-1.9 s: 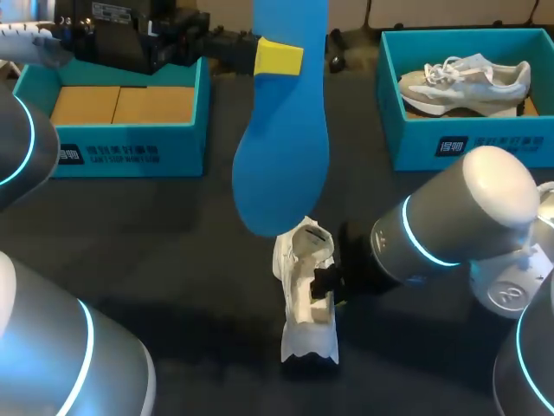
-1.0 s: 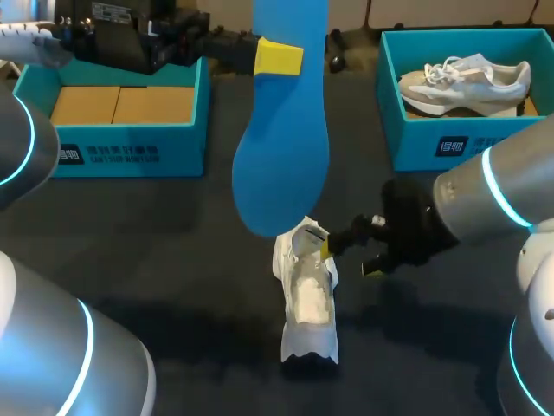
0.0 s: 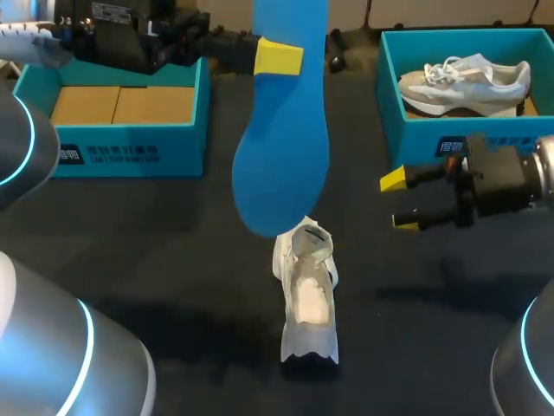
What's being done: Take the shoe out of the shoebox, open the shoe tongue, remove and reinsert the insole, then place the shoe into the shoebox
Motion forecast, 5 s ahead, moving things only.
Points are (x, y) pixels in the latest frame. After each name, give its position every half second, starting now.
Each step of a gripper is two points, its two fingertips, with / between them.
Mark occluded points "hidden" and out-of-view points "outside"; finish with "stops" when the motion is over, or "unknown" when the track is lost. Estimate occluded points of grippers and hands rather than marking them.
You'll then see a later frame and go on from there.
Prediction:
blue and black insole: (284, 108) (282, 103) (280, 99) (278, 94) (287, 109) (294, 144) (302, 152) (302, 159) (302, 163) (309, 170) (311, 173)
robot's left gripper: (300, 61)/(300, 62) (299, 64)/(299, 66) (293, 80)/(292, 83) (297, 82)/(296, 86) (303, 111)/(303, 115) (305, 142)/(304, 145) (311, 155)/(311, 158) (310, 164)/(309, 166) (313, 176)/(312, 177) (317, 185)/(317, 186) (321, 186)/(321, 187)

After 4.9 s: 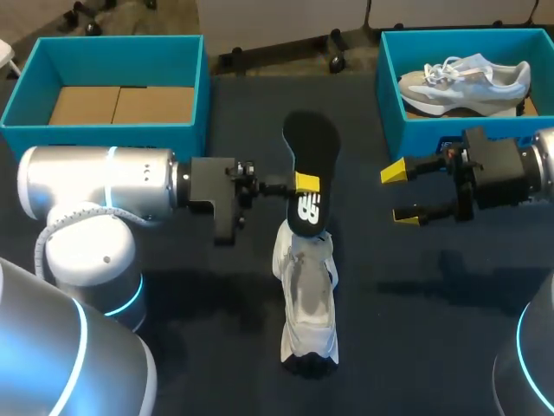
blue and black insole: (311, 172) (314, 173) (317, 173) (319, 173) (320, 175) (321, 177) (322, 179) (323, 179) (325, 176) (325, 176) (322, 192)
robot's left gripper: (318, 187)/(318, 188) (326, 189)/(326, 190) (326, 189)/(326, 189) (326, 189)/(326, 189) (326, 189)/(326, 190) (327, 194)/(327, 194) (333, 195)/(333, 196) (334, 195)/(334, 195) (334, 195)/(333, 195) (331, 192)/(329, 197) (290, 168)/(281, 195)
robot's right gripper: (382, 181)/(393, 215) (382, 181)/(393, 215) (382, 178)/(392, 213) (356, 161)/(364, 197) (340, 142)/(347, 176) (327, 142)/(333, 177) (320, 155)/(323, 175) (322, 158)/(323, 170) (324, 163)/(324, 167) (324, 168)/(324, 170) (321, 186)/(321, 187)

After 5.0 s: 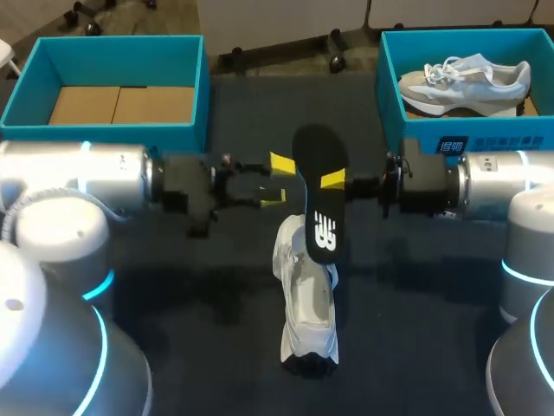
robot's left gripper: (290, 168)/(281, 195) (272, 156)/(252, 185) (271, 102)/(244, 140) (300, 95)/(259, 127) (326, 89)/(275, 108) (344, 101)/(290, 105) (341, 93)/(286, 95) (325, 95)/(271, 112) (309, 99)/(265, 128) (282, 105)/(257, 144) (266, 117)/(263, 160)

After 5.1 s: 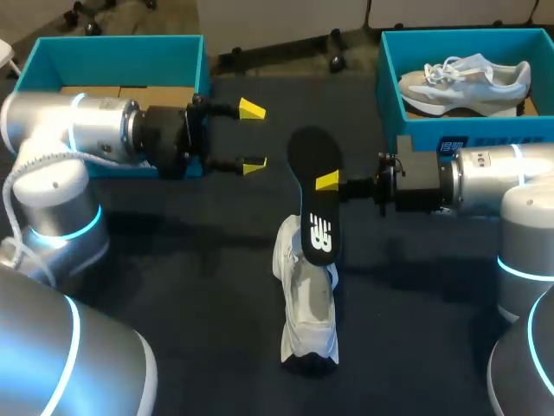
blue and black insole: (318, 194) (316, 196) (309, 200) (308, 202) (308, 202) (306, 205) (293, 214) (282, 226) (276, 237) (274, 263) (280, 276)
robot's left gripper: (264, 118)/(265, 161) (265, 136)/(270, 177) (280, 148)/(285, 187) (304, 159)/(305, 178) (310, 166)/(310, 180) (314, 175)/(314, 177) (304, 183)/(304, 185) (284, 196)/(284, 199) (285, 206)/(284, 209) (284, 233)/(284, 236) (290, 247)/(289, 250)
robot's right gripper: (316, 187)/(316, 188) (314, 187)/(314, 188) (308, 192)/(308, 193) (306, 193)/(306, 195) (305, 194)/(306, 195) (306, 194)/(306, 195) (320, 190)/(325, 210) (349, 190)/(357, 213) (356, 197)/(368, 209) (393, 209)/(402, 199) (393, 217)/(400, 199)

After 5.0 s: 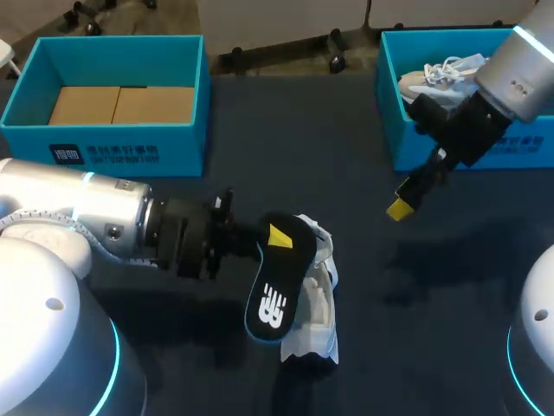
blue and black insole: (280, 276) (276, 298) (274, 296) (276, 331) (281, 333) (286, 334) (291, 330) (294, 328) (299, 328) (305, 327) (312, 326)
robot's left gripper: (290, 247)/(289, 250) (293, 274)/(292, 278) (291, 272)/(290, 276) (296, 315)/(295, 319) (300, 323)/(299, 327) (303, 318)/(302, 322) (311, 317)/(311, 321) (309, 314)/(308, 318) (310, 316)/(310, 320) (318, 314)/(318, 318) (318, 311)/(318, 315)
robot's right gripper: (393, 217)/(400, 199) (395, 268)/(396, 229) (394, 271)/(397, 230) (396, 305)/(399, 257) (396, 323)/(397, 273) (379, 333)/(378, 283) (369, 333)/(367, 285) stops

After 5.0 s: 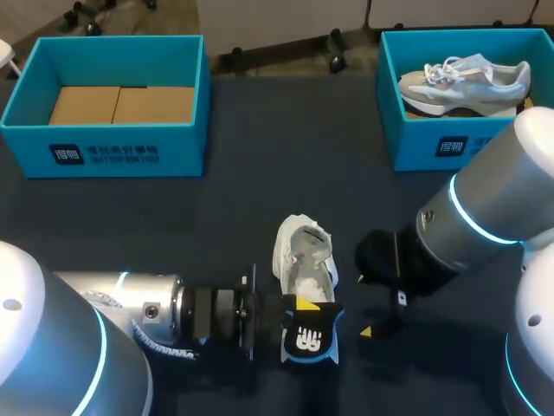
blue and black insole: (312, 326) (312, 320) (313, 314) (314, 310) (313, 314) (313, 309) (312, 305) (311, 301) (311, 299) (311, 296) (310, 293)
robot's left gripper: (318, 311)/(318, 315) (318, 309)/(318, 313) (317, 303)/(317, 307) (318, 303)/(318, 308) (320, 298)/(320, 311) (325, 307)/(325, 311) (319, 305)/(319, 309) (320, 303)/(320, 306) (324, 295)/(323, 311) (324, 308)/(323, 311) (320, 302)/(319, 306)

